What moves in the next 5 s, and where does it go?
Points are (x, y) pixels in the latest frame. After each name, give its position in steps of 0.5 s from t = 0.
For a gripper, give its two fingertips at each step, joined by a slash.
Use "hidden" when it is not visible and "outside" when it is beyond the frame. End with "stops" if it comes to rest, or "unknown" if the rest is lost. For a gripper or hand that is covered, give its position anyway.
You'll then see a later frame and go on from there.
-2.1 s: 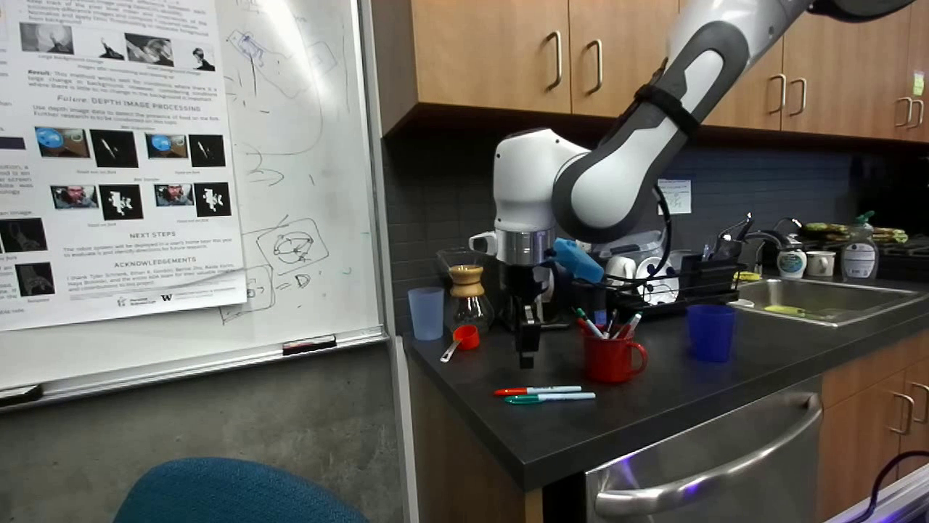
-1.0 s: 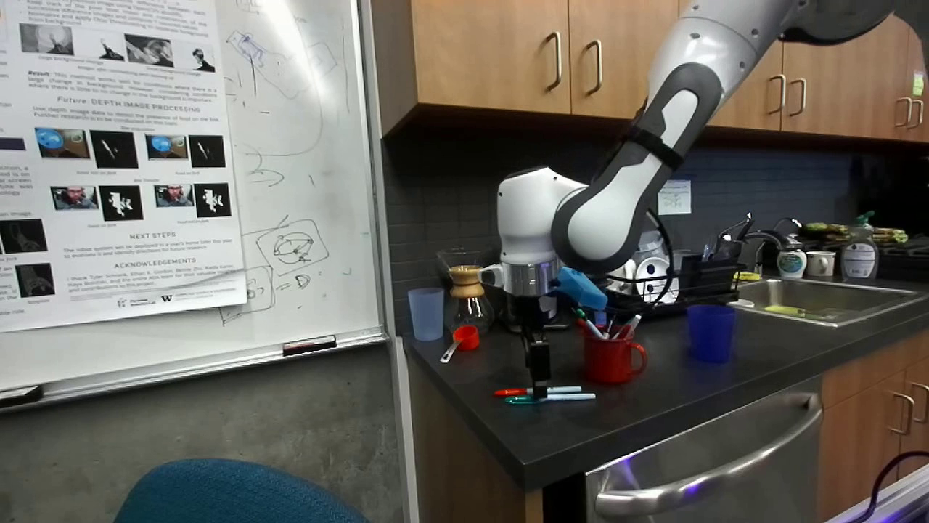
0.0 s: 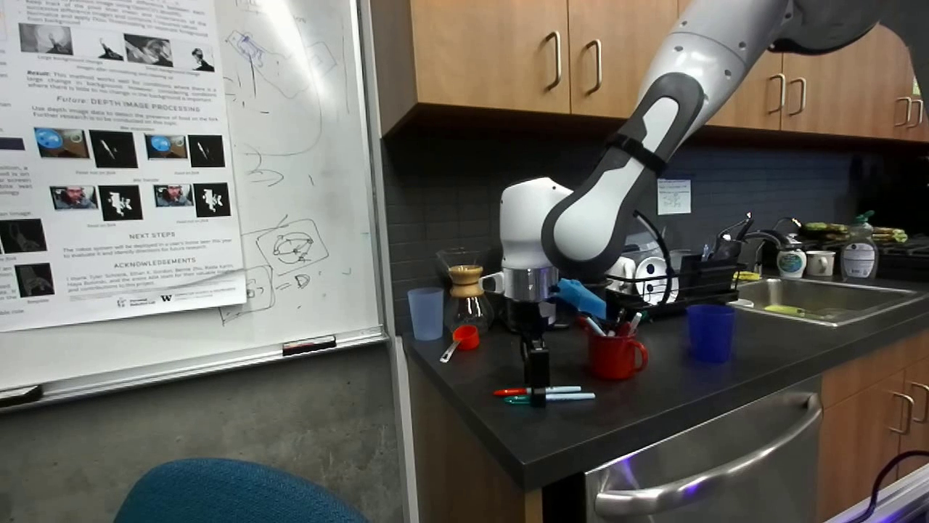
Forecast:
red-capped marker: (537, 391) (537, 392) (536, 391) (533, 381) (528, 350) (530, 305) (550, 269) (589, 263) (626, 259) (650, 262) (658, 265)
green-capped marker: (550, 398) (548, 397) (547, 395) (544, 384) (536, 353) (540, 308) (562, 270) (602, 266) (639, 262) (662, 264) (670, 268)
gripper: (530, 384)/(538, 405) (532, 396)/(535, 404) (532, 395)/(534, 402) (527, 385)/(530, 391) (520, 356)/(522, 362) (521, 307)/(523, 313) (545, 264)/(546, 269) (588, 260)/(588, 264) (629, 263)/(628, 268) (653, 266)/(651, 270) (658, 270)/(656, 275)

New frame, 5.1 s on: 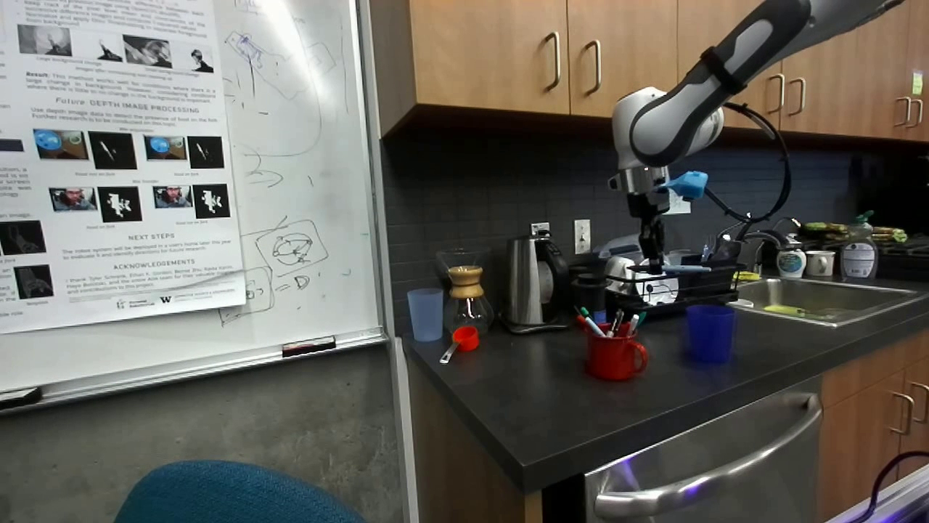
red-capped marker: (659, 266) (676, 264) (687, 264) (688, 264) (689, 264) (706, 260) (724, 260) (735, 269) (745, 282) (759, 294) (772, 305)
green-capped marker: (671, 269) (686, 266) (697, 266) (699, 266) (700, 266) (716, 262) (731, 262) (740, 271) (749, 284) (762, 296) (775, 308)
gripper: (659, 271)/(657, 275) (671, 269)/(670, 273) (681, 269)/(679, 273) (683, 269)/(681, 273) (683, 269)/(681, 274) (699, 264)/(696, 268) (722, 261)/(718, 264) (724, 276)/(719, 278) (735, 288)/(730, 290) (753, 298)/(748, 299) (765, 310)/(760, 311)

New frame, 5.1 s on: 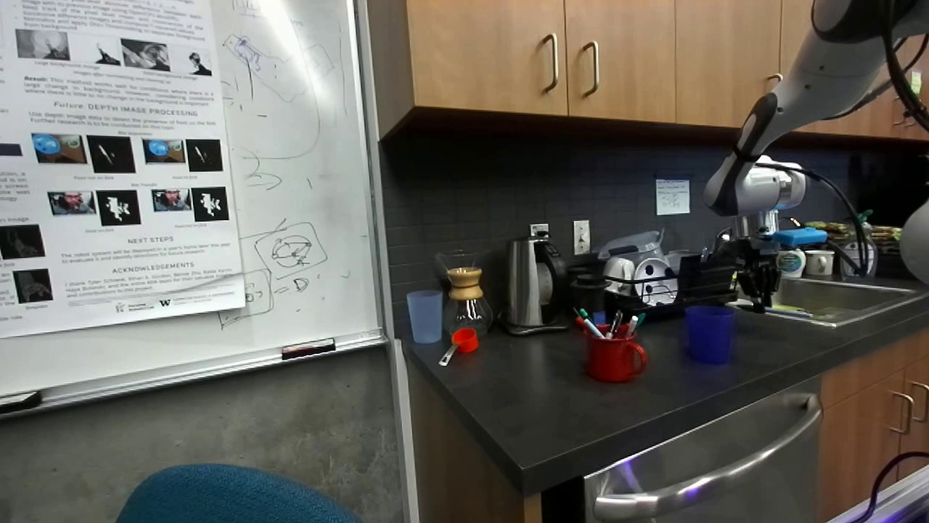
green-capped marker: (777, 309) (780, 314) (781, 315) (782, 330) stops

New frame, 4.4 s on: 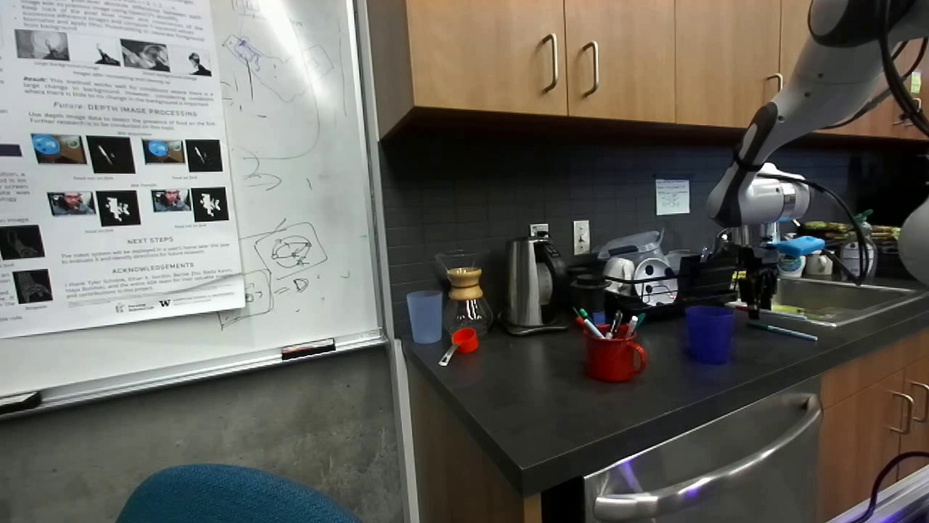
red-capped marker: (772, 311) (775, 311) (778, 312) (781, 313) (786, 316) (790, 324) stops
gripper: (766, 313)/(756, 318) (762, 316)/(760, 318) (768, 314)/(764, 317) (776, 313)/(763, 319) (781, 318)/(763, 324) (784, 326)/(765, 332) (781, 323)/(762, 329) (774, 303)/(757, 311) (777, 295)/(761, 303) (776, 296)/(761, 304) (768, 305)/(757, 314)

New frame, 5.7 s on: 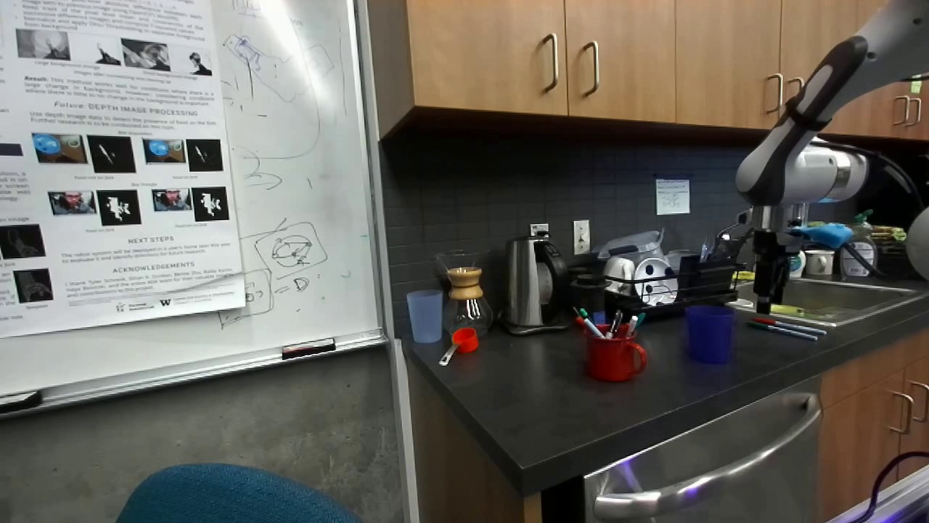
gripper: (775, 304)/(764, 314) (770, 304)/(762, 314) (733, 282)/(737, 294) (693, 269)/(710, 280) (656, 273)/(680, 285) (635, 299)/(663, 314) (625, 325)/(652, 343) (620, 328)/(648, 347) (620, 333)/(641, 348) (622, 337)/(629, 342) (622, 337)/(628, 341)

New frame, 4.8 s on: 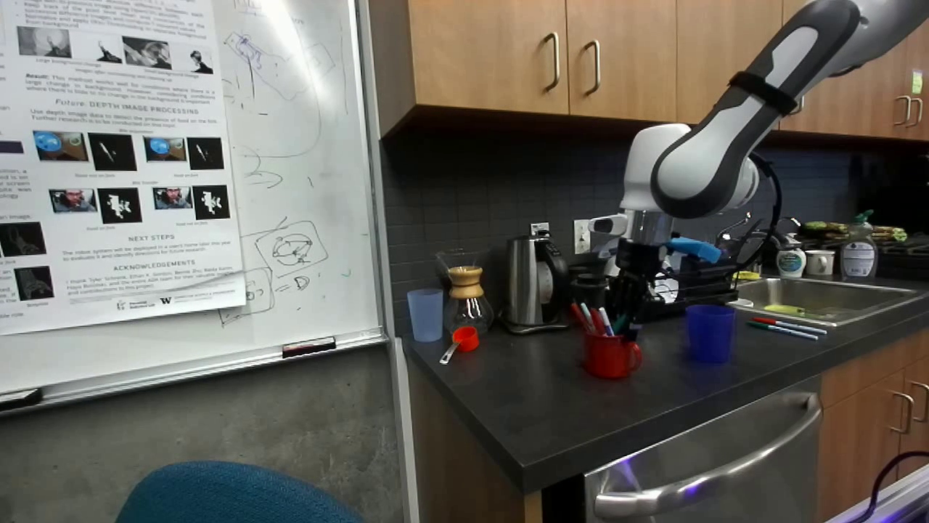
green-capped marker: (611, 340) (610, 340) (609, 338) (608, 338) (608, 338) (608, 338) (608, 338) (607, 334) (612, 315) (624, 280) (633, 257)
gripper: (622, 337)/(628, 341) (621, 336)/(627, 340) (617, 320)/(623, 325) (615, 313)/(622, 320) (611, 306)/(629, 323) (611, 310)/(634, 330) (616, 321)/(625, 330) (615, 320)/(619, 323) (613, 303)/(616, 305) (631, 259)/(633, 261) (657, 221)/(658, 223)

